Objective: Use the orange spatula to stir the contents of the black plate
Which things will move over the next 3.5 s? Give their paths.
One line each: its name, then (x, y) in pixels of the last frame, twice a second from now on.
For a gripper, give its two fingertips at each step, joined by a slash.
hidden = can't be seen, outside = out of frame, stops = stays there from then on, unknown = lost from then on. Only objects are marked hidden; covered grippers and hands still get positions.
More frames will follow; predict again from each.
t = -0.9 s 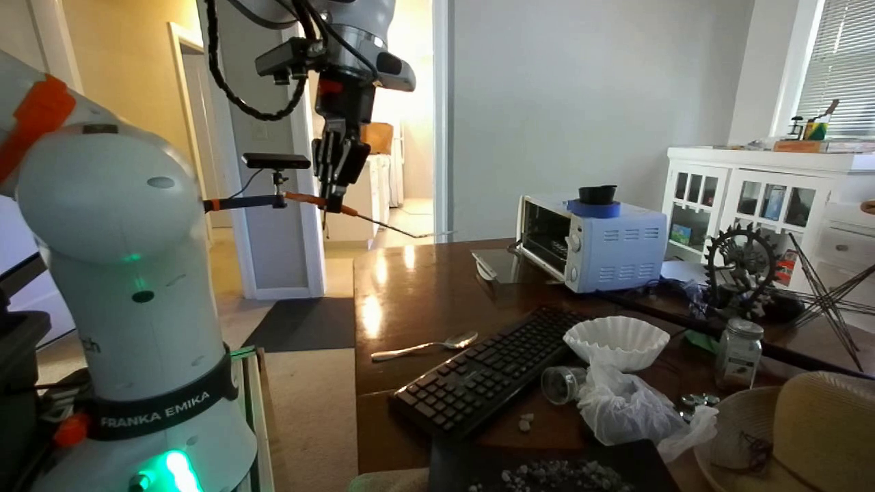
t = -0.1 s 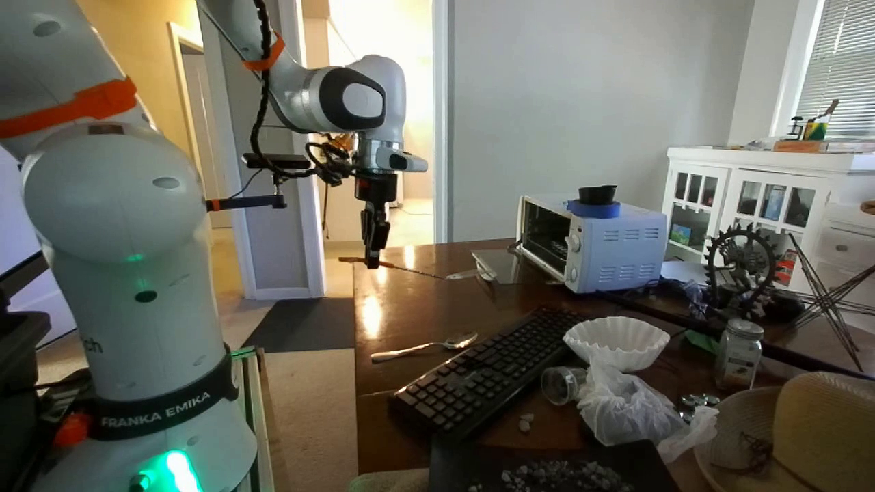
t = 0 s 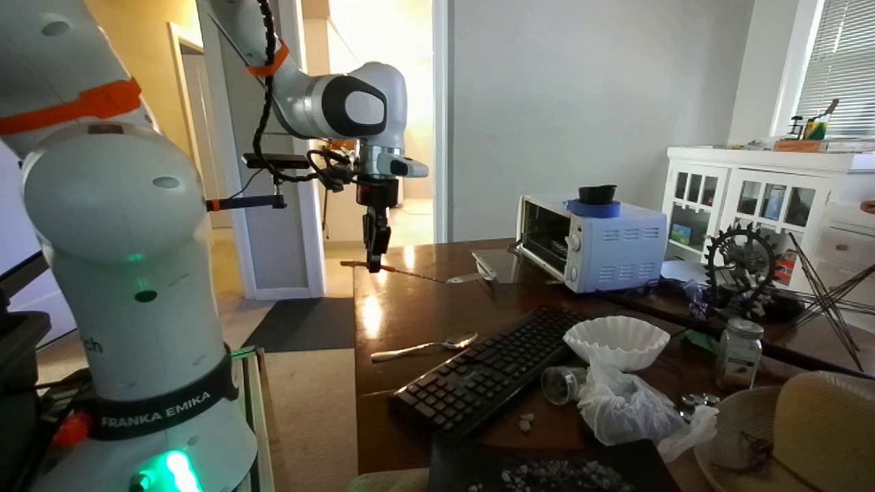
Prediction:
orange-handled spatula: (410, 273) (426, 305) (438, 317) (441, 316) (445, 317) stops
gripper: (375, 272)/(373, 269) (384, 306)/(383, 302) (396, 318)/(394, 314) (402, 317)/(401, 313) (401, 321)/(400, 317) (402, 317)/(398, 303) (379, 299)/(381, 285) (376, 257)/(382, 247)

